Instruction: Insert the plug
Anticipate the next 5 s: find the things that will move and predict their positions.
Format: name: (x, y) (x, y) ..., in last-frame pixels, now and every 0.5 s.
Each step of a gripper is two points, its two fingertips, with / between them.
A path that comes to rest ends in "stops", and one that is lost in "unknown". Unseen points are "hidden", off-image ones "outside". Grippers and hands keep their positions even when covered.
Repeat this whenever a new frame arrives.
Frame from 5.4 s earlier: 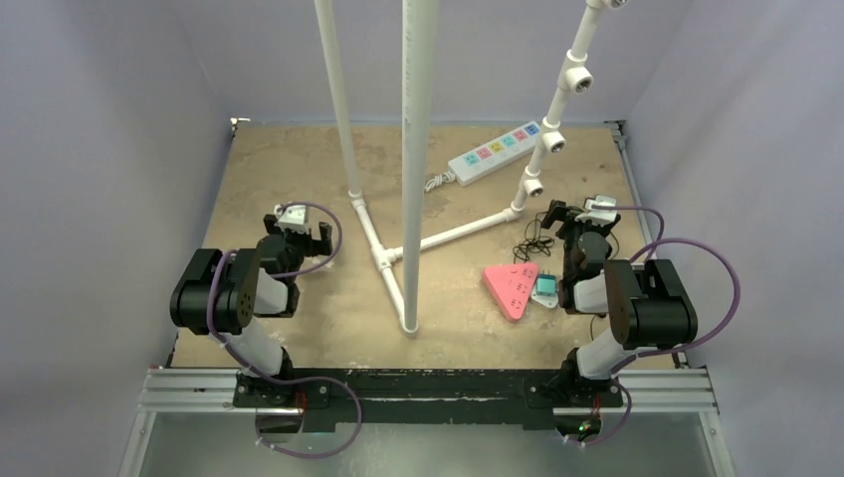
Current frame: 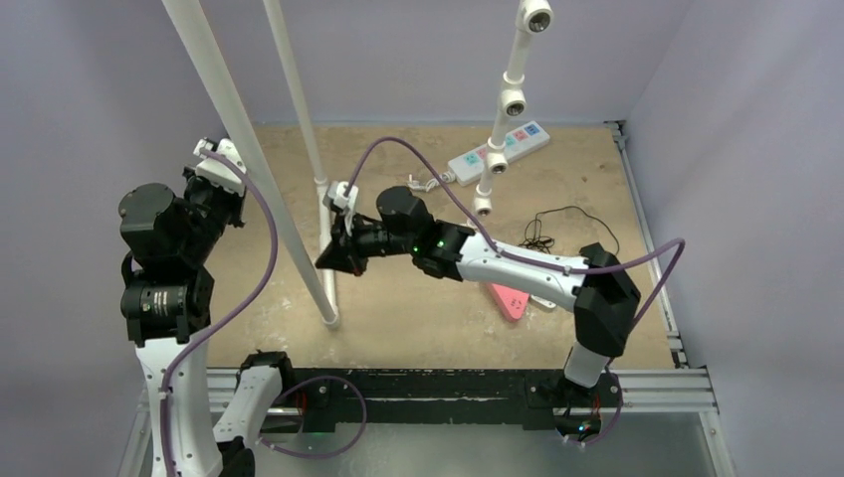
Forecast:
white PVC pipe frame: (356, 165) (347, 162) (338, 158) (328, 155) (319, 152) (310, 149) (301, 146) (292, 142) (282, 139) (273, 136) (264, 133)
robot's left gripper: (244, 172)/(244, 172) (249, 211)/(249, 211) (259, 232)/(259, 232) (248, 211)/(248, 211) (246, 211)/(246, 211) (255, 230)/(255, 230) (331, 222)/(331, 222) (330, 196)/(330, 196) (306, 178)/(306, 178) (246, 177)/(246, 177) (232, 187)/(232, 187)
robot's right gripper: (316, 264)/(316, 264) (317, 210)/(317, 210) (376, 242)/(376, 242) (325, 318)/(325, 318) (288, 288)/(288, 288) (268, 230)/(268, 230) (355, 227)/(355, 227) (461, 195)/(461, 195) (467, 190)/(467, 190) (442, 175)/(442, 175) (401, 171)/(401, 171)

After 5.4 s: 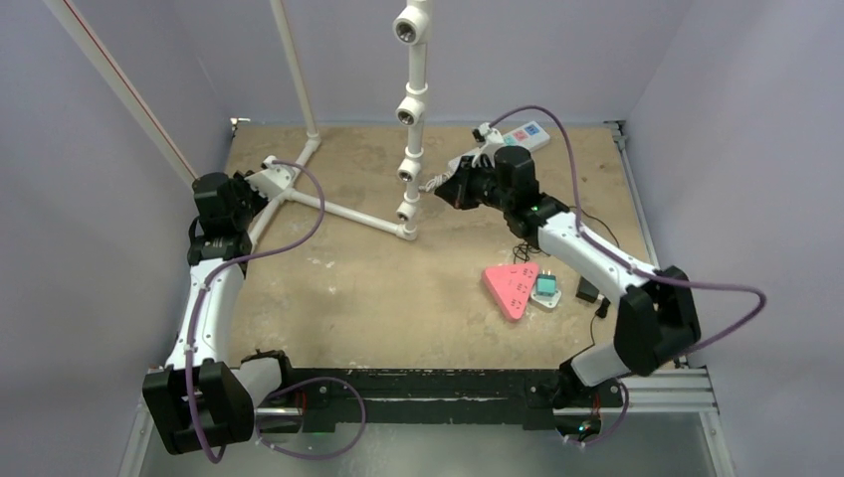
white PVC pipe frame: (257, 130) (251, 129) (245, 127) (239, 125) (233, 123) (227, 121) stops
robot's left gripper: (243, 190)/(243, 190) (236, 187)/(236, 187) (214, 182)/(214, 182) (197, 186)/(197, 186) (197, 185)/(197, 185) (258, 182)/(260, 184) (318, 226)/(320, 228) (315, 225)/(317, 227) (313, 228)/(314, 230) stops
robot's right gripper: (435, 190)/(435, 190) (406, 205)/(406, 205) (389, 182)/(389, 182) (371, 159)/(371, 159) (358, 142)/(358, 142) (383, 157)/(398, 155) (447, 151)/(472, 158) (422, 168)/(445, 177) (436, 175)/(454, 183) (435, 171)/(456, 181) (440, 160)/(461, 171)

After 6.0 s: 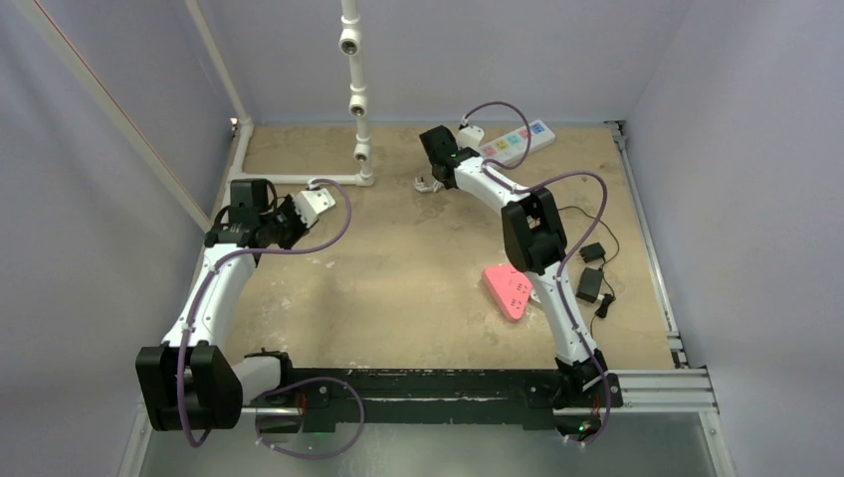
white power strip with coloured sockets: (505, 149) (470, 183) (436, 216) (414, 237) (414, 237) (401, 241) (384, 249) (376, 262) (378, 271) stops
robot's left gripper: (309, 230)/(310, 231) (310, 232)/(311, 233) (312, 233)/(313, 234) (311, 231)/(312, 232) (308, 225)/(309, 226) (308, 225)/(309, 226) (301, 225)/(302, 226) (296, 229)/(297, 230) (306, 233)/(308, 236) (317, 241)/(320, 247) (339, 258)/(345, 281)
robot's right gripper: (448, 172)/(456, 176) (442, 242)/(442, 242) (409, 316)/(427, 297) (406, 245)/(439, 232) (397, 245)/(426, 232) (390, 251)/(417, 235) (386, 261)/(391, 233) (386, 279)/(377, 251) (390, 287)/(382, 253) (405, 197)/(436, 181) (475, 272)/(514, 273)

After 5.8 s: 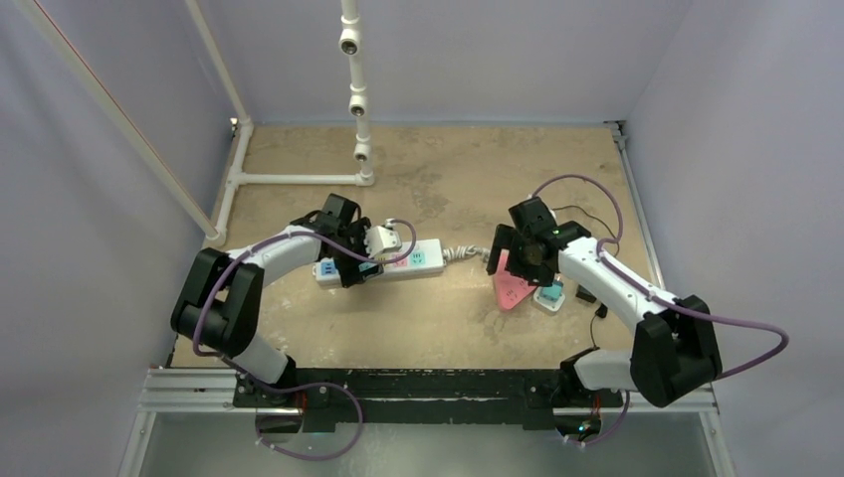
pink triangular power socket: (517, 279) (517, 279) (517, 279) (496, 286) (489, 289) (487, 287) (478, 288) (472, 288) (468, 288) (455, 285) (440, 271)
robot's left gripper: (357, 252)/(365, 281) (358, 250)/(372, 277) (422, 242)/(431, 277) (451, 257)/(461, 291) (451, 276)/(458, 311) (462, 274)/(473, 308) (454, 277)/(465, 311) (434, 283)/(438, 306) (432, 281)/(435, 301) (434, 284)/(436, 298) (423, 243)/(435, 274)
robot's right gripper: (491, 271)/(527, 281) (513, 240)/(546, 255) (520, 245)/(549, 264) (504, 260)/(530, 280) (493, 274)/(520, 292) (495, 260)/(523, 275) (483, 284)/(508, 298) (480, 265)/(506, 277) (470, 270)/(489, 280) (468, 285)/(473, 287) (462, 254)/(466, 254)

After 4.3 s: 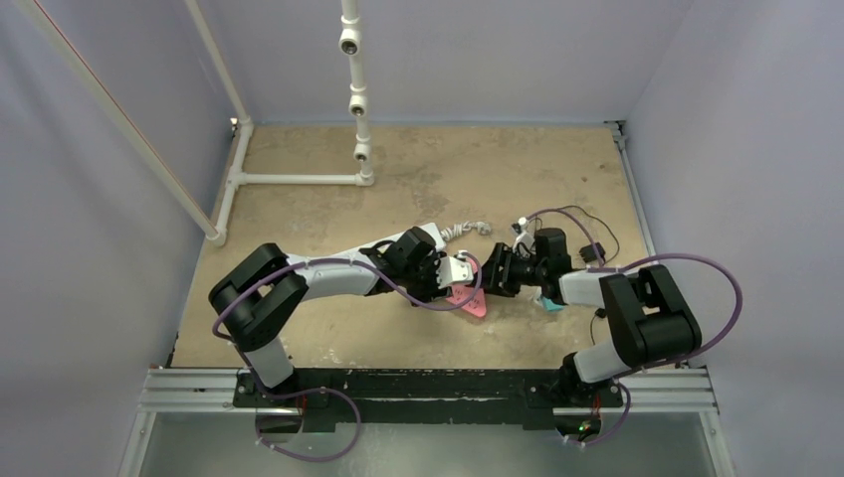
pink triangular power socket: (462, 291) (446, 277) (430, 264) (422, 256) (417, 247) (417, 217) (415, 178) (433, 171) (452, 208) (462, 240) (466, 245)
robot's left gripper: (434, 283)/(437, 299) (430, 271)/(437, 302) (397, 217)/(414, 242) (401, 247)/(409, 267) (407, 254)/(408, 258) (404, 203)/(406, 206) (406, 184)/(407, 185) (404, 185)/(410, 189) (358, 225)/(375, 256) (356, 246)/(368, 278) (358, 255)/(367, 277)
robot's right gripper: (466, 283)/(476, 289) (466, 268)/(470, 269) (441, 260)/(445, 257) (433, 245)/(434, 240) (429, 242)/(430, 236) (438, 218)/(448, 203) (428, 187)/(427, 180) (424, 164)/(423, 166) (457, 210)/(460, 215) (469, 234)/(473, 240) (469, 240)/(473, 245)

